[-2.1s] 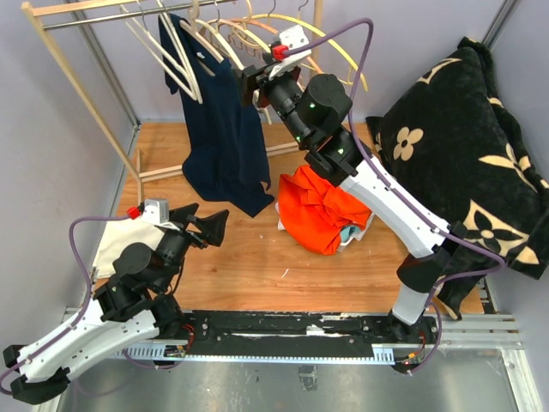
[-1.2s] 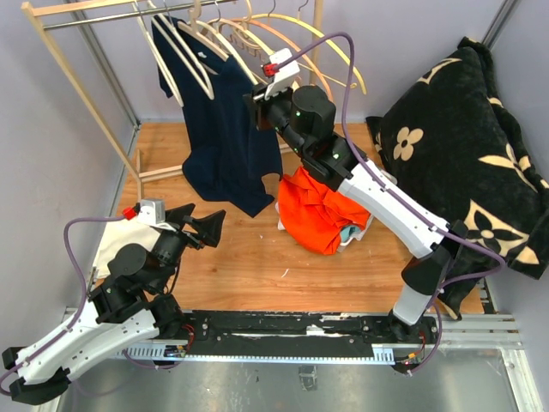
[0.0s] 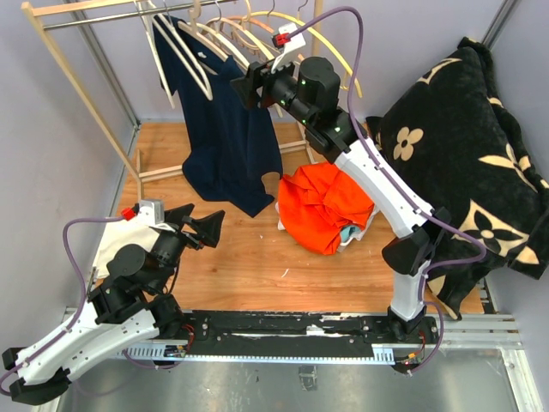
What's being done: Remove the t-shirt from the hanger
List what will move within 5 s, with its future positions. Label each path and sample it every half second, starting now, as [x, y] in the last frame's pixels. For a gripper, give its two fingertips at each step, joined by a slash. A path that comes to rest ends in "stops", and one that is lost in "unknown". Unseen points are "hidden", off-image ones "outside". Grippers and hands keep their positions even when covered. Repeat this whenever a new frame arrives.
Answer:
navy t-shirt: [225, 129] [224, 128] [223, 127] [221, 126] [219, 126] [214, 122] [211, 119] [213, 118] [227, 120] [251, 140] [293, 166]
beige plastic hanger: [206, 53] [205, 53] [205, 52] [203, 52] [201, 51] [197, 50] [195, 46] [196, 42] [223, 55] [251, 90] [296, 118]
robot's left gripper: [194, 204]/[223, 209] [193, 204]/[223, 209] [193, 204]/[222, 209] [191, 205]/[220, 209] [191, 205]/[220, 210] [190, 205]/[219, 209] [189, 205]/[218, 208] [192, 204]/[221, 208] [197, 200]/[227, 204] [212, 179]/[243, 185] [242, 154]/[274, 162]
robot's right gripper: [233, 81]/[254, 71] [228, 77]/[246, 69] [224, 72]/[239, 66] [224, 71]/[234, 66] [228, 69]/[230, 68] [220, 71]/[222, 70] [217, 74]/[219, 73] [225, 63]/[226, 62] [249, 79]/[251, 78] [279, 114]/[281, 113] [330, 146]/[332, 145]

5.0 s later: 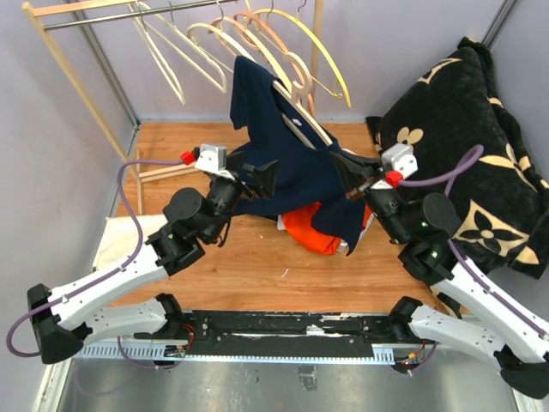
navy t-shirt: [296, 167] [305, 183] [307, 186] [308, 190] [309, 193] [309, 194] [310, 194] [310, 195] stops
beige plastic hanger: [299, 120] [323, 146] [327, 151] [330, 156] [333, 160] [334, 161] [335, 161] [336, 161] [333, 162] [329, 163] [325, 164]
robot's left gripper: [244, 152]/[277, 159] [274, 126]/[303, 133] [295, 121]/[305, 123] [310, 127]/[311, 128] [314, 137]/[315, 137] [315, 148]/[315, 149] [324, 160]/[325, 161] [305, 147]/[326, 168] [306, 131]/[331, 155] [311, 122]/[337, 148] [320, 126]/[340, 148]
robot's right gripper: [333, 150]/[335, 149] [360, 181]/[362, 180] [368, 189]/[369, 188] [371, 189]/[373, 188] [369, 190]/[370, 188] [366, 190]/[368, 189] [367, 191]/[369, 190] [370, 193]/[371, 192] [369, 194]/[370, 193] [366, 195]/[368, 193] [360, 195]/[362, 194]

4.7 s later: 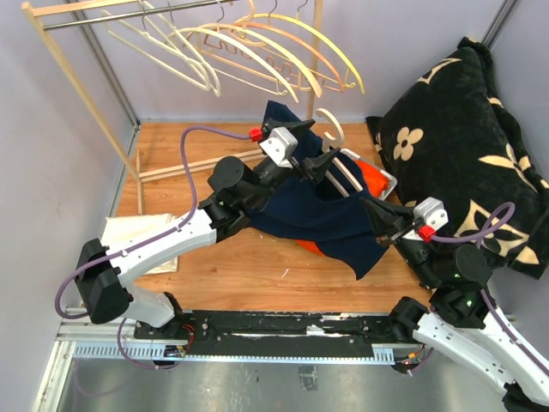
navy t-shirt: [310, 198] [308, 199] [307, 200] [301, 195] [295, 191] [294, 189] [294, 189] [288, 191] [278, 191] [280, 199] [285, 205]
beige plastic hanger: [327, 164] [323, 164] [319, 165] [307, 156] [295, 148] [292, 145] [287, 142] [287, 141] [286, 145] [295, 167] [302, 184]
robot's left gripper: [315, 121]/[340, 147] [324, 131]/[336, 143] [326, 137]/[331, 142] [308, 118]/[313, 122] [300, 116]/[306, 120] [295, 114]/[301, 118] [284, 107]/[291, 109] [280, 104]/[287, 107] [281, 107]/[288, 111] [293, 133]/[298, 136] [306, 152]/[311, 156]
robot's right gripper: [362, 195]/[364, 194] [360, 195]/[362, 194] [357, 199]/[376, 186] [369, 214]/[393, 197] [368, 219]/[385, 208] [376, 212]/[377, 212] [383, 221]/[383, 221] [379, 226]/[379, 226] [370, 226]/[387, 223] [394, 216]/[417, 209] [356, 208]/[375, 195]

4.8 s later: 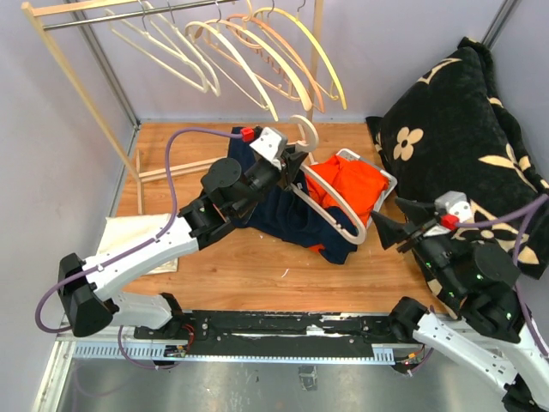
navy t-shirt: [285, 204] [287, 206] [287, 207] [288, 207] [289, 206] [292, 202] [295, 200] [296, 199] [296, 199] [295, 197] [290, 186]
beige plastic hanger: [300, 180] [305, 190] [305, 197] [308, 197] [312, 197] [318, 194] [324, 193] [326, 194] [333, 196] [353, 200] [388, 197]
robot's left gripper: [303, 147]/[308, 150] [308, 159]/[313, 163] [310, 166]/[315, 170] [312, 167]/[317, 171] [314, 168]/[318, 172] [301, 160]/[317, 175] [295, 177]/[314, 193] [295, 169]/[314, 182] [304, 169]/[305, 169] [281, 141]/[282, 141] [280, 115]/[281, 115]
robot's right gripper: [371, 209]/[392, 197] [335, 210]/[351, 197] [327, 208]/[337, 200] [326, 210]/[331, 206] [329, 209]/[330, 208] [337, 207]/[338, 206] [342, 206]/[343, 205] [345, 207]/[346, 206] [347, 209]/[349, 208] [373, 224]/[375, 223] [414, 231]/[415, 229]

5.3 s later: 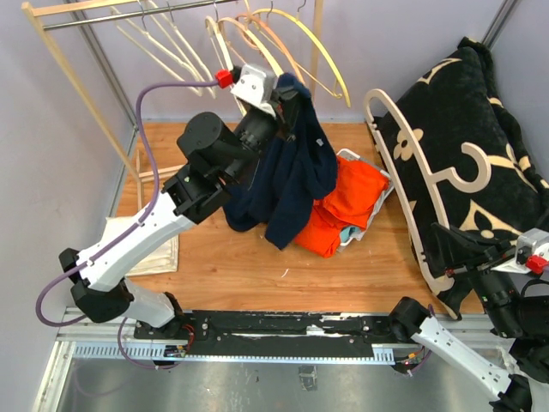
navy t-shirt: [284, 168] [315, 151] [323, 134] [347, 146] [348, 169] [340, 190] [331, 199] [331, 203] stops
beige plastic hanger: [420, 185] [429, 183] [434, 183] [444, 181] [451, 182] [457, 183] [445, 179] [434, 175] [429, 172] [431, 167] [415, 157]
robot's left gripper: [304, 87]/[305, 88] [350, 41]/[351, 42] [350, 8]/[352, 9] [390, 30]/[391, 31] [398, 61]/[399, 61] [363, 113]/[364, 114] [332, 163]/[333, 163] [348, 186]/[348, 187] [340, 189]/[356, 201] [337, 165]/[359, 185] [319, 179]/[340, 202]
robot's right gripper: [436, 221]/[438, 220] [444, 216]/[445, 216] [445, 215]/[447, 214] [454, 216]/[456, 216] [462, 219]/[464, 219] [464, 219]/[466, 219] [450, 212]/[453, 212] [442, 207]/[444, 206] [440, 205]/[442, 204] [439, 200]/[441, 200] [418, 187]/[420, 186]

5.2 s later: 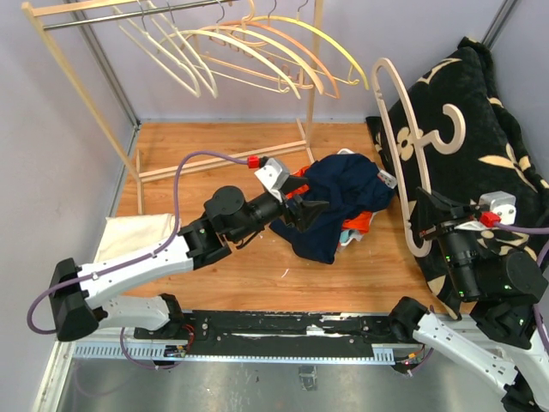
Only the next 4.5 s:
beige plastic hanger: [410, 154] [378, 145] [317, 157] [299, 159] [285, 162] [279, 164] [279, 168] [269, 131] [253, 97] [235, 77]
robot's left gripper: [308, 180]/[328, 201] [273, 186]/[295, 202] [250, 187]/[271, 200] [257, 191]/[278, 204] [254, 188]/[276, 200] [271, 173]/[298, 185] [276, 164]/[303, 175] [243, 180]/[267, 190] [221, 198]/[244, 206] [221, 205]/[244, 212]
robot's right gripper: [420, 186]/[422, 185] [392, 178]/[393, 177] [337, 178]/[338, 177] [317, 178]/[319, 177] [304, 177]/[305, 177] [300, 181]/[302, 180] [304, 184]/[305, 183] [299, 156]/[301, 155] [276, 120]/[277, 118] [259, 91]/[260, 90]

